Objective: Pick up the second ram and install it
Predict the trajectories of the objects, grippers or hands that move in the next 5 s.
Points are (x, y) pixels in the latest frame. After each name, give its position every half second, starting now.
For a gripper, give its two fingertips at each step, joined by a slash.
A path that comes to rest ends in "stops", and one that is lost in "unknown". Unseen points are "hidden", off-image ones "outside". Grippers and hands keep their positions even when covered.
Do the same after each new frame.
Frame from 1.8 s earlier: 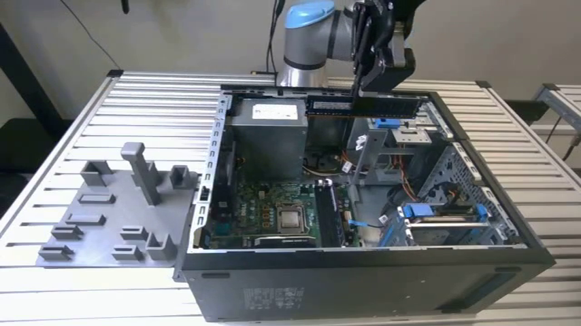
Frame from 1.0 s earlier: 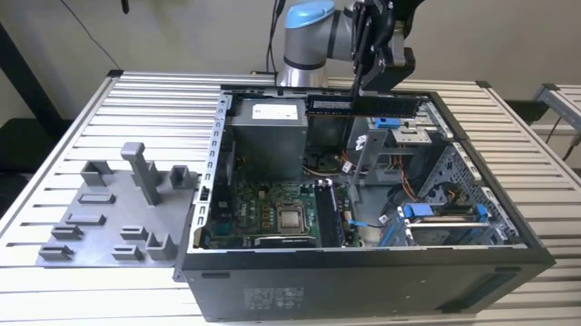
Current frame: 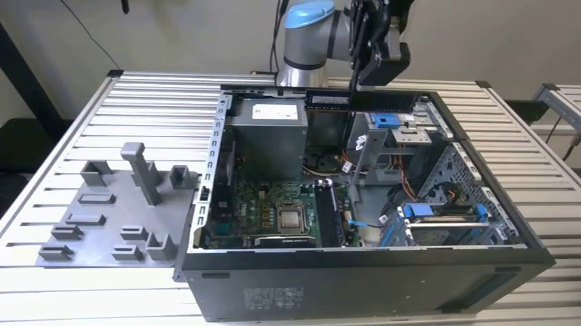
RAM stick: (362, 101) (361, 99) (360, 96) (358, 92) (356, 88) stops
gripper: (356, 102)/(357, 104) (355, 100)/(356, 102) (354, 97)/(355, 100) (353, 93)/(353, 95) (350, 88)/(351, 90) stops

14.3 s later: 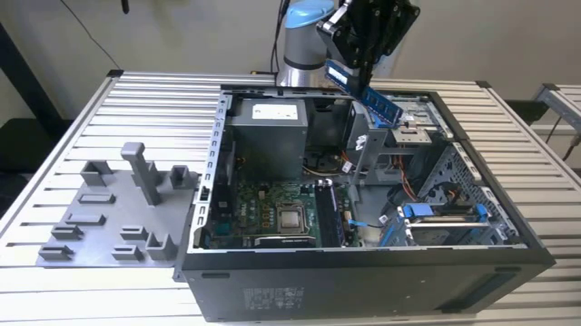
RAM stick: (362, 92) (362, 93) (362, 94) (362, 94) (361, 95) (361, 95) (360, 96) (360, 99) (358, 105) (357, 111) (355, 117)
gripper: (358, 90)/(355, 91) (358, 90)/(355, 91) (358, 90)/(355, 91) (358, 91)/(355, 91) (358, 91)/(355, 92) (359, 91)/(355, 92) (359, 92)/(355, 92) (358, 94)/(355, 94) (357, 99)/(354, 99) (355, 105)/(352, 105) (354, 111)/(351, 111)

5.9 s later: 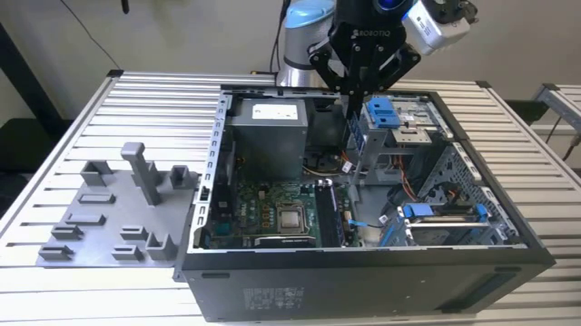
RAM stick: (354, 122) (353, 126) (352, 130) (351, 133) (351, 134) (350, 137) (349, 140) (348, 143) stops
gripper: (353, 116)/(349, 116) (352, 119)/(349, 119) (350, 124)/(347, 124) (350, 127)/(347, 127) (349, 128)/(346, 128) (349, 130)/(346, 130) (348, 133)/(345, 133) (347, 136)/(344, 137) stops

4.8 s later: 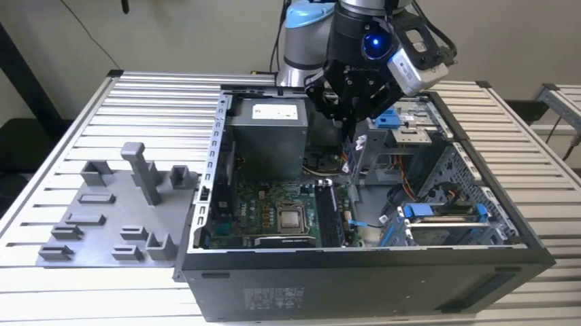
RAM stick: (348, 147) (347, 149) (346, 151) (345, 155) (347, 158) (348, 161) (349, 165) (349, 168) (348, 171) stops
gripper: (347, 139)/(344, 139) (346, 140)/(343, 140) (346, 143)/(342, 143) (345, 147)/(341, 147) (344, 151)/(341, 151) (346, 154)/(343, 154) (348, 157)/(345, 157) (347, 160)/(344, 160) (347, 163)/(344, 163) (347, 167)/(344, 167) (346, 169)/(343, 169)

